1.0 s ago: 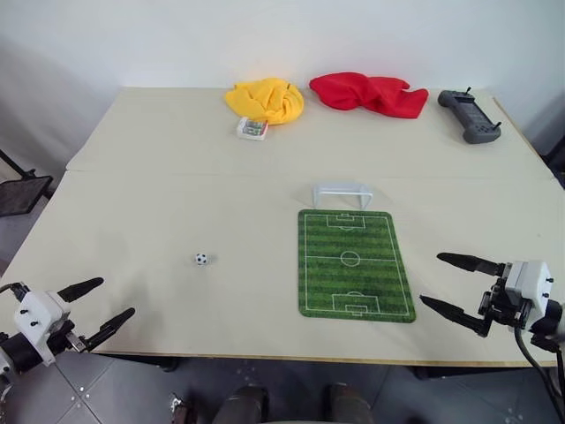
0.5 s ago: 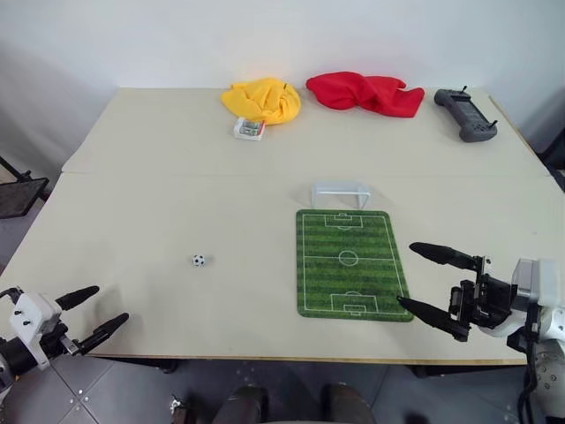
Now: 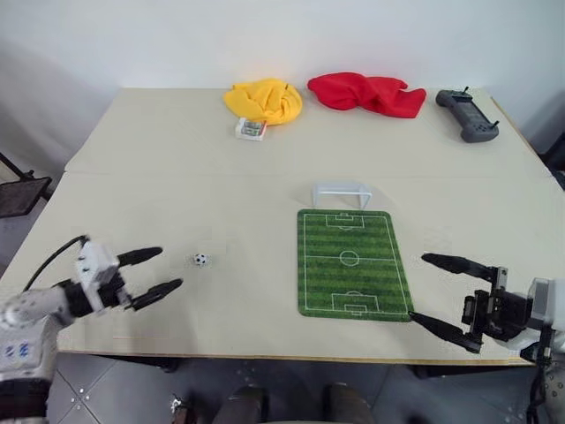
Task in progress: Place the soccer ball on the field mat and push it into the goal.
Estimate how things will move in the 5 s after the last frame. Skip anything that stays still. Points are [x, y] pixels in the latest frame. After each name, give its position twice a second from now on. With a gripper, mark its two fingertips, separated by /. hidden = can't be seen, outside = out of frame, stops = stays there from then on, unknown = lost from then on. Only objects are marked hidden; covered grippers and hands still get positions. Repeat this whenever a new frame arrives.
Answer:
small soccer ball: [200, 260] [215, 254] [233, 247] [356, 294] [368, 301] [370, 302] [367, 302] [365, 302] [365, 302] [365, 302] hidden
left gripper: [162, 250]/[183, 281] [205, 242]/[218, 264] [239, 241]/[245, 254] [364, 288]/[367, 305] [376, 295]/[379, 311] [380, 294]/[382, 312] [381, 288]/[384, 314] [388, 261]/[394, 294] [346, 313]/[348, 319] [375, 322]/[377, 329] [382, 304]/[384, 310]
right gripper: [421, 256]/[408, 313] [445, 263]/[429, 317] [472, 273]/[454, 323] [512, 284]/[497, 335] [508, 316]/[495, 374] [505, 316]/[489, 371] [501, 316]/[485, 370] [495, 312]/[479, 365] [493, 292]/[478, 345] [493, 304]/[479, 358] [486, 311]/[470, 366]

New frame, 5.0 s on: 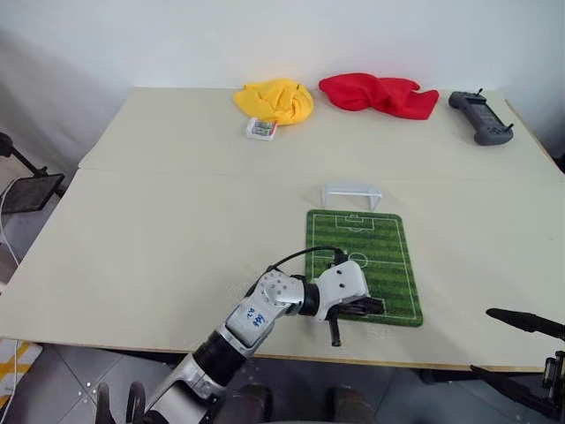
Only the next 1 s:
left gripper: [382, 304]/[384, 310] [357, 218]/[359, 223] [248, 221]/[251, 226]
right gripper: [486, 311]/[470, 366] [508, 273]/[471, 311] [501, 263]/[464, 299]

